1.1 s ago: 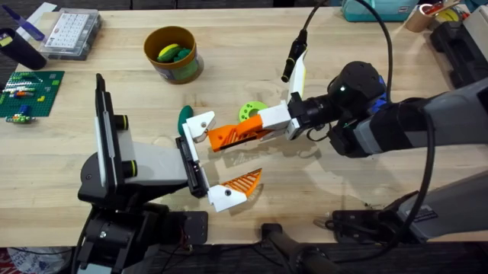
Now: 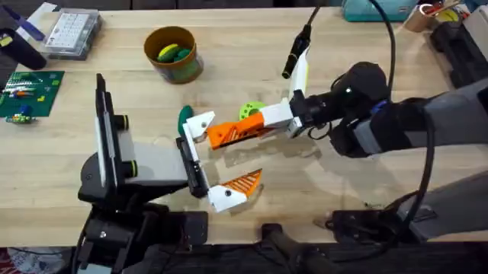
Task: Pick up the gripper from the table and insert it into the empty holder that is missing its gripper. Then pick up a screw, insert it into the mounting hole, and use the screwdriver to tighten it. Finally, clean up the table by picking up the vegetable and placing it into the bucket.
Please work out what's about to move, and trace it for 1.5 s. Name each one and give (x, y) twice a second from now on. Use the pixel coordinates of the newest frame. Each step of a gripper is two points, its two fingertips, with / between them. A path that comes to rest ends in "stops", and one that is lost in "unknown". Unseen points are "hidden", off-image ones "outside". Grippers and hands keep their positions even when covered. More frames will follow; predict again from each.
orange gripper finger: (227, 134) (227, 128) (223, 124) (220, 123)
right gripper: (218, 146)/(223, 142) (212, 142)/(218, 139) (195, 140)/(204, 137) (193, 139)/(201, 136)

